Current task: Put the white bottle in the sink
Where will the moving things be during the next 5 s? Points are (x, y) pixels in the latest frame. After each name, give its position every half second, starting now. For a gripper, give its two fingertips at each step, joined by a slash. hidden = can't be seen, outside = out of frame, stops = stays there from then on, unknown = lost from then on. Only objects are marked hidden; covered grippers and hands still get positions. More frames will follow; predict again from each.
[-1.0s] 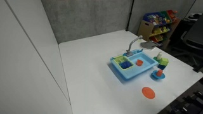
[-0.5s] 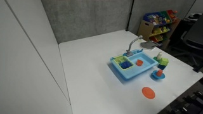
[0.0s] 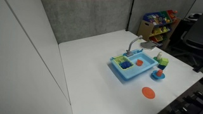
gripper: outside outside/(201, 32) (183, 29)/(171, 33) (168, 36)/(156, 39) (172, 41)/(160, 42) (187, 40)/(173, 41) (193, 37)/(178, 38) (186, 38)/(173, 38) (178, 42)/(166, 41) (173, 46)/(162, 45) (172, 50)/(161, 49)

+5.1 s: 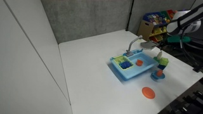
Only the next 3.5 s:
white bottle: (159, 56) (159, 56) (159, 56) (160, 54) (159, 52) (153, 52) (147, 51) (147, 52)
gripper: (172, 51)/(161, 51) (170, 54)/(159, 54) (166, 55)/(158, 55) (164, 54)/(161, 54) (163, 49)/(160, 49) (157, 46)/(153, 46) (151, 49)/(148, 49) (151, 50)/(148, 50)

